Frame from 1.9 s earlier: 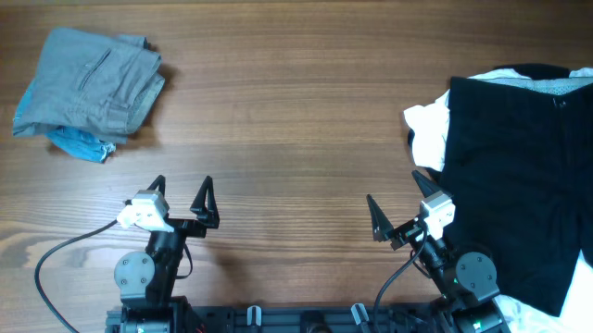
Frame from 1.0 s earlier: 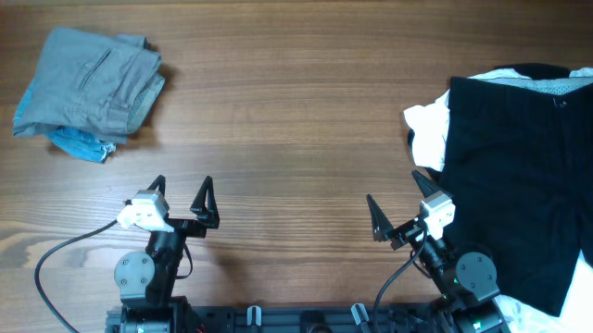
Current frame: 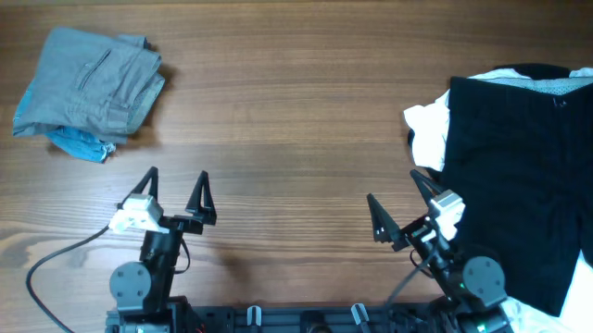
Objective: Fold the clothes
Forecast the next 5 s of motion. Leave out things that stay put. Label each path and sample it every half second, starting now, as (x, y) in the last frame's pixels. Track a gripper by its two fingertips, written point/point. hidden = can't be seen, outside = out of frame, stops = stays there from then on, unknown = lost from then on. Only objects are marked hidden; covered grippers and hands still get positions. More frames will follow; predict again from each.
black shorts: (526, 188) (526, 188) (526, 188) (526, 188) (526, 188) (526, 188) (526, 188) (528, 181) (463, 139) (359, 170) (317, 182)
robot's left gripper: (155, 167)/(202, 171) (143, 125)/(192, 118) (160, 104)/(205, 92) (162, 111)/(206, 98) (162, 112)/(207, 100) (163, 115)/(207, 102) (163, 116)/(207, 103) (163, 115)/(207, 102) (126, 105)/(173, 89) (95, 102)/(147, 85) (261, 83)/(290, 87)
robot's right gripper: (370, 195)/(412, 171) (351, 149)/(396, 132) (432, 86)/(470, 99) (444, 140)/(466, 148) (444, 135)/(470, 141) (462, 144)/(472, 146) (473, 134)/(474, 134) (502, 91)/(503, 91) (370, 69)/(371, 69) (238, 172)/(275, 145) (369, 100)/(415, 103)

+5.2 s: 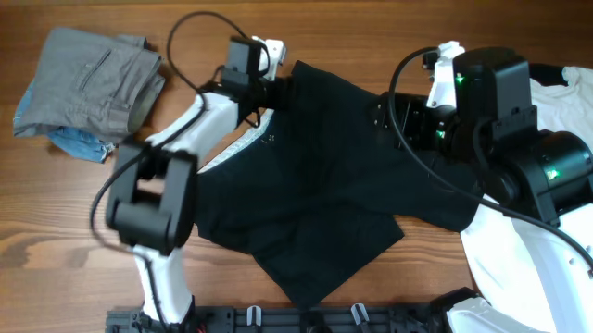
black shorts: (317, 182) (316, 181) (295, 170) (262, 156) (272, 150) (304, 150) (304, 150) (304, 150) (304, 150) (304, 150) (304, 144)
robot's left gripper: (275, 86)/(301, 91) (285, 101)/(285, 101) (176, 72)/(177, 72) (119, 46)/(156, 33) (110, 71)/(156, 55) (113, 114)/(164, 95) (138, 201)/(164, 178) (177, 228)/(191, 212) (191, 231)/(191, 231) stops
robot's right gripper: (368, 110)/(414, 113) (369, 114)/(414, 119) (369, 127)/(411, 132) (360, 156)/(386, 156) (355, 184)/(367, 182) (412, 142)/(436, 146) (415, 164)/(446, 175) (401, 206)/(430, 220) (399, 230)/(420, 246) (398, 254)/(421, 275) (408, 260)/(408, 260)

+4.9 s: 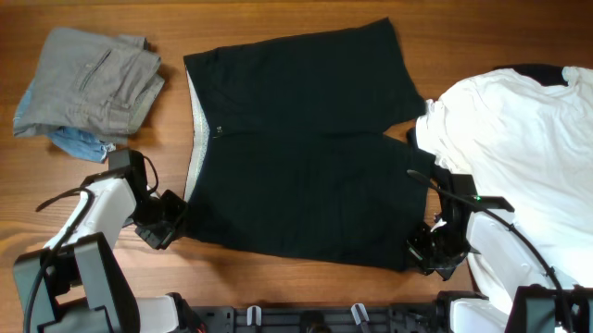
black shorts: (304, 150) (309, 130) (323, 150) (328, 148) (329, 146) (325, 144) stops
robot's left gripper: (191, 231)/(191, 231) (164, 199)/(164, 199) (140, 194)/(140, 194) (229, 152)/(229, 152) (231, 112)/(231, 112) (198, 100)/(201, 98) (236, 221)/(260, 212) (258, 272)/(277, 262) (281, 278)/(282, 278) (239, 243)/(246, 238) (271, 279)/(295, 273)
robot's right gripper: (405, 265)/(406, 265) (443, 190)/(443, 191) (463, 142)/(463, 143) (458, 150)/(458, 150) (450, 166)/(450, 166) (444, 161)/(445, 161) (445, 160)/(445, 160) (445, 159)/(445, 159) (445, 156)/(445, 157) (450, 152)/(450, 153) (449, 150)/(451, 151)

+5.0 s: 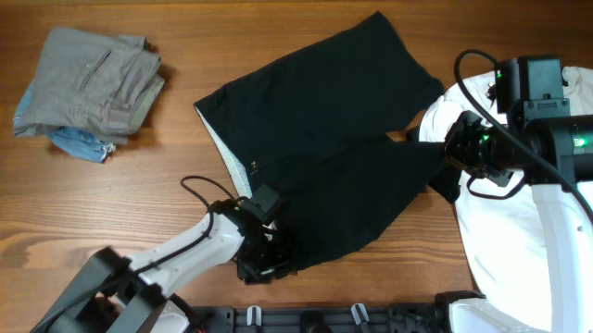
black shorts: (322, 143) (322, 142) (322, 142) (321, 142) (319, 144) (321, 148) (330, 155) (321, 157) (319, 161) (313, 164) (300, 151)
robot's left gripper: (271, 279)/(295, 273) (287, 277)/(292, 276) (272, 270)/(293, 257) (286, 264)/(286, 264) (241, 238)/(241, 237) (264, 281)/(284, 270) (277, 277)/(277, 277) (207, 228)/(207, 228) (194, 232)/(194, 231) (184, 236)/(184, 236) (179, 220)/(179, 220)
robot's right gripper: (449, 150)/(451, 151) (449, 150)/(451, 151) (449, 150)/(451, 152) (449, 150)/(452, 152) (437, 147)/(440, 149) (431, 143)/(435, 146) (435, 143)/(440, 147) (425, 195)/(435, 200) (396, 210)/(401, 213) (381, 162)/(382, 163) (370, 146)/(376, 149)

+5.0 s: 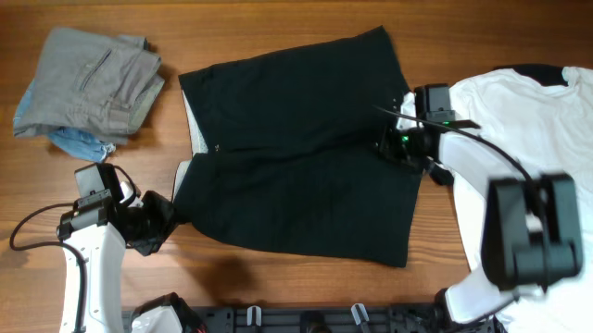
black shorts: (300, 151) (300, 151) (300, 151) (298, 148) (294, 138) (305, 136) (302, 133) stops
robot's left gripper: (179, 220)/(179, 220) (183, 224)/(183, 224) (184, 226)/(184, 226) (184, 228)/(184, 228) (162, 212)/(162, 212) (161, 224)/(161, 224) (144, 182)/(144, 182) (174, 151)/(191, 140) (177, 127)/(193, 120) (191, 124)/(192, 124) (179, 134)/(179, 134)
robot's right gripper: (370, 146)/(376, 149) (399, 245)/(414, 255) (392, 251)/(407, 266) (398, 263)/(399, 263) (440, 164)/(440, 164) (437, 97)/(438, 98) (387, 44)/(387, 44) (368, 49)/(369, 49) stops

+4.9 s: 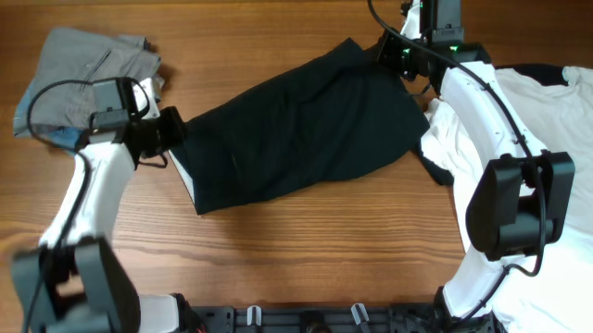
black shorts: (300, 130) (300, 130) (301, 130) (303, 130) (303, 130) (302, 132) (299, 135) (293, 137) (290, 138) (290, 138) (284, 143)
robot's left gripper: (185, 129)/(185, 129) (170, 122)/(189, 114) (190, 125)/(196, 123) (191, 123)/(196, 120) (191, 128)/(200, 124) (200, 132)/(200, 132) (173, 152)/(173, 152) (162, 147)/(162, 147) (151, 161)/(171, 151) (217, 167)/(217, 167) (189, 195)/(189, 195)
robot's right gripper: (369, 53)/(369, 53) (370, 56)/(370, 56) (370, 57)/(370, 58) (370, 58)/(370, 59) (370, 59)/(370, 59) (370, 59)/(370, 59) (370, 54)/(370, 54) (351, 38)/(376, 46) (379, 89)/(412, 101) (385, 120)/(419, 133) (390, 149)/(394, 151)

